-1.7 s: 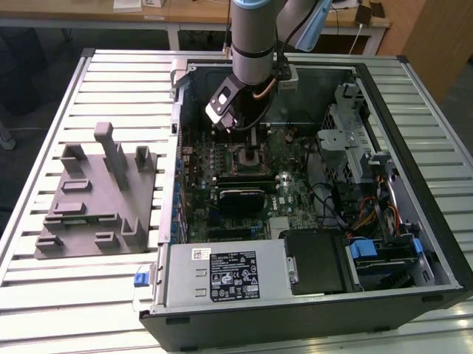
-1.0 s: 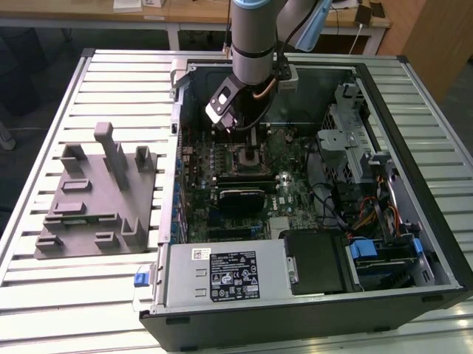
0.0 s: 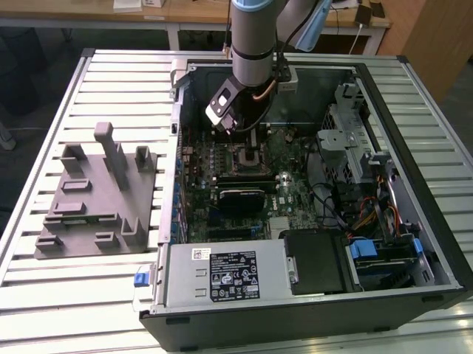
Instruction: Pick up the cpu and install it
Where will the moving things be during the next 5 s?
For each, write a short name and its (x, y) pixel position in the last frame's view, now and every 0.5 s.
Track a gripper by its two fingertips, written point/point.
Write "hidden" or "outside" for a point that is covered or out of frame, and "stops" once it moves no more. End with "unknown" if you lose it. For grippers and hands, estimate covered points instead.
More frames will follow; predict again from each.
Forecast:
black robot gripper: (250, 160)/(250, 157) (250, 160)/(250, 157) (250, 160)/(250, 157) (250, 160)/(250, 157) (250, 159)/(250, 156) (250, 156)/(250, 153) (251, 151)/(251, 148) (251, 143)/(251, 140) (252, 135)/(252, 132) (252, 128)/(252, 125) (253, 128)/(253, 125)

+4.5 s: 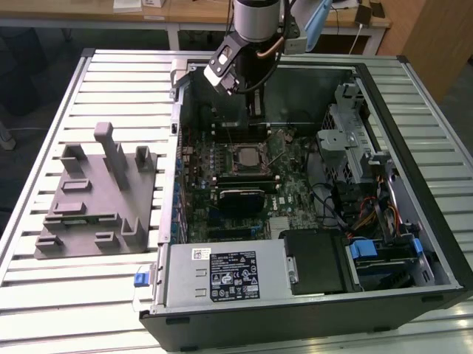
black robot gripper: (252, 128)/(252, 125) (253, 128)/(253, 125) (254, 128)/(254, 125) (255, 128)/(255, 125) (256, 128)/(256, 125) (261, 129)/(261, 126) (268, 130)/(268, 127) (276, 131)/(276, 128) (283, 132)/(283, 129) (286, 134)/(286, 131) (288, 136)/(288, 133)

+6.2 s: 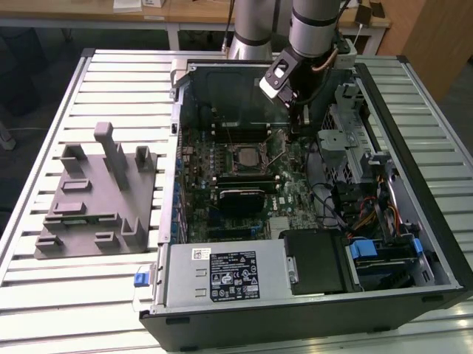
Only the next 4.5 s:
metal CPU socket retention frame: (276, 147) (276, 147) (276, 147) (276, 147) (275, 146) (273, 146) (269, 145) (266, 144) (261, 146) (250, 155)
black robot gripper: (293, 141)/(293, 138) (293, 142)/(293, 139) (293, 144)/(293, 141) (292, 144)/(292, 141) (290, 144)/(290, 141) (288, 144)/(288, 141) (283, 143)/(283, 140) (277, 143)/(277, 140) (271, 143)/(271, 140) (269, 143)/(269, 140)

